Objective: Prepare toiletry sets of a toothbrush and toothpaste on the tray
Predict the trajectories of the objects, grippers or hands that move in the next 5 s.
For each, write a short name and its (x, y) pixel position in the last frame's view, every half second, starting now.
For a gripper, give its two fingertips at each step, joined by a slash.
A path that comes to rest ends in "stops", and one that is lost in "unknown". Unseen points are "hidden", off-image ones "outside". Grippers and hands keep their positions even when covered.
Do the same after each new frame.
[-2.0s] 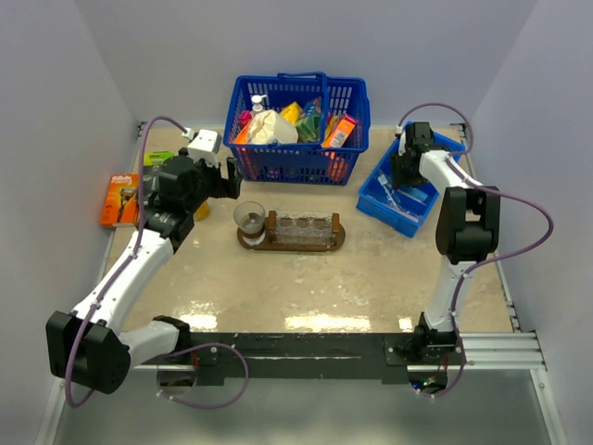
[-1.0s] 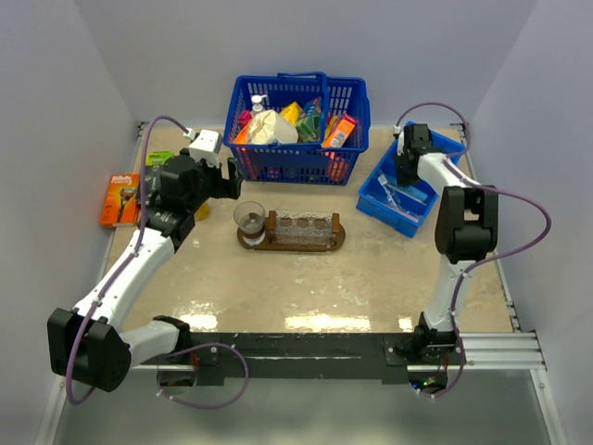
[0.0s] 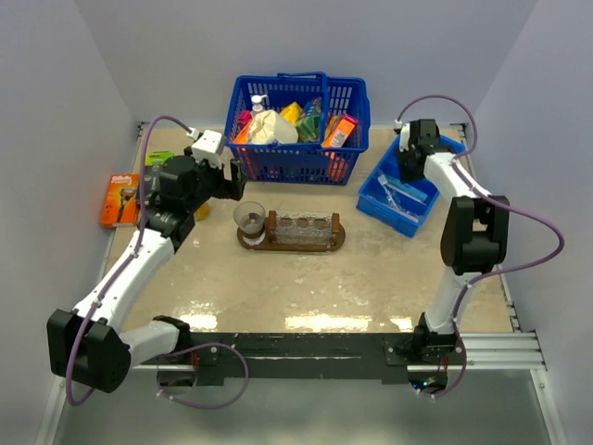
blue toothpaste tube: (409, 190) (409, 190) (409, 192) (409, 192) (409, 192) (409, 190) (408, 179) (407, 146) (368, 153) (315, 177) (284, 196)
robot's left gripper: (219, 167)/(247, 176) (229, 158)/(256, 170) (237, 157)/(264, 169) (232, 155)/(260, 166) (230, 159)/(259, 170) (228, 161)/(257, 172) (226, 165)/(255, 176) (243, 172)/(270, 188) (279, 174)/(297, 197) (298, 190)/(304, 220) (301, 194)/(302, 220)
robot's right gripper: (404, 180)/(406, 180) (400, 184)/(409, 182) (401, 193)/(411, 190) (399, 190)/(410, 187) (401, 190)/(409, 187) (405, 185)/(405, 185) (406, 174)/(406, 174) (410, 153)/(410, 153) (381, 148)/(381, 148) (304, 183)/(304, 183) (290, 200)/(290, 200)

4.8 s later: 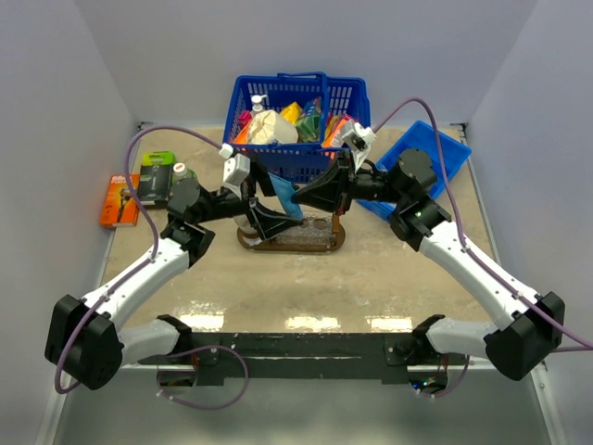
blue toothpaste tube: (285, 196) (280, 197) (281, 195) (281, 191) (280, 190) (280, 193) (280, 198) (280, 209) (280, 213) (280, 213) (290, 207)
robot's left gripper: (300, 189)/(303, 220) (304, 207)/(303, 219) (304, 207)/(304, 215) (298, 201)/(301, 207) (297, 201)/(301, 207) (296, 202)/(300, 208) (294, 207)/(297, 214) (292, 220)/(295, 228) (293, 222)/(295, 229) (292, 222)/(295, 230) (287, 210)/(296, 232)
robot's right gripper: (292, 196)/(292, 196) (287, 201)/(287, 201) (286, 198)/(286, 194) (282, 193)/(292, 180) (276, 194)/(286, 184) (275, 191)/(279, 187) (274, 195)/(285, 183) (277, 193)/(285, 182) (274, 198)/(278, 193) (275, 195)/(276, 193) (281, 194)/(281, 194)

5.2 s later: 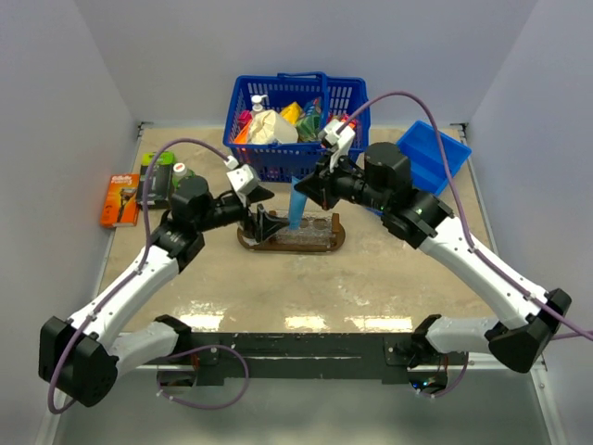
blue toothpaste tube: (297, 202) (299, 205) (287, 209) stops
robot's left gripper: (274, 195)/(289, 220) (217, 167)/(248, 179) (210, 169)/(242, 177) stops
robot's right gripper: (296, 184)/(296, 184) (294, 198)/(294, 198) (285, 194)/(285, 194) stops

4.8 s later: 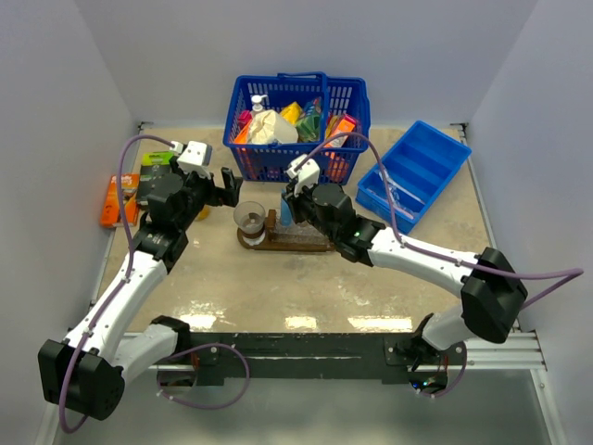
robot's right gripper: (284, 194)/(284, 194) (283, 199)/(283, 199) (283, 201)/(283, 201) (282, 202)/(282, 202) (276, 207)/(289, 199) (269, 207)/(290, 193) (333, 153)/(348, 148) (398, 154)/(408, 155) (408, 166)/(418, 166) (395, 180)/(411, 176) (395, 184)/(411, 179)

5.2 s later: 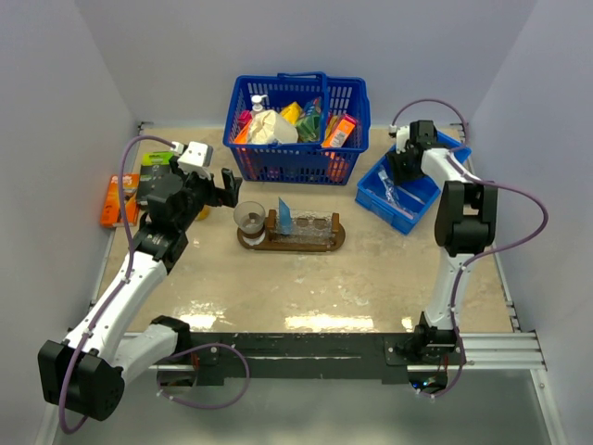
robot's left gripper: (207, 170)/(240, 178) (208, 170)/(240, 178) (207, 170)/(240, 178) (207, 170)/(240, 178) (207, 170)/(240, 179) (207, 170)/(240, 179) (205, 170)/(238, 178) (204, 170)/(237, 178) (202, 157)/(236, 162) (209, 137)/(243, 144) (197, 152)/(232, 152)
robot's right gripper: (395, 184)/(410, 179) (401, 186)/(403, 185) (402, 165)/(402, 165) (395, 184)/(402, 182) (390, 184)/(403, 180) (396, 185)/(401, 183) (400, 183)/(400, 183) (400, 173)/(400, 173) (396, 184)/(398, 183) (389, 183)/(400, 179) (381, 180)/(392, 176)

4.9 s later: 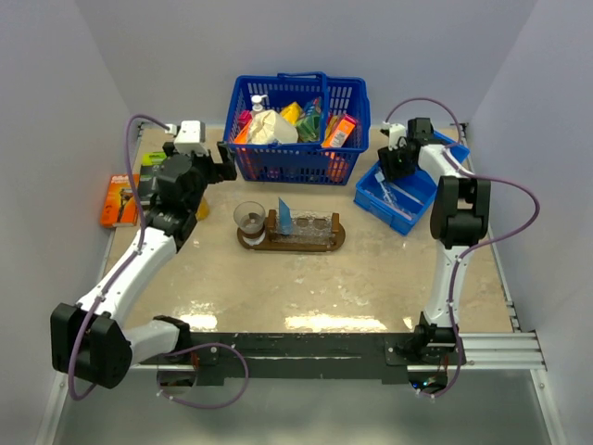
robot's left gripper: (199, 152)/(233, 152) (194, 151)/(229, 151) (192, 152)/(227, 153) (180, 150)/(215, 148) (176, 152)/(211, 149) stops
robot's right gripper: (381, 181)/(391, 177) (384, 180)/(394, 177) (388, 184)/(398, 181) (393, 178)/(395, 178) (398, 177)/(400, 177) (393, 178)/(405, 176) (392, 181)/(398, 180) (395, 179)/(395, 179) (398, 179)/(398, 179) (411, 175)/(411, 175) (396, 182)/(407, 180)

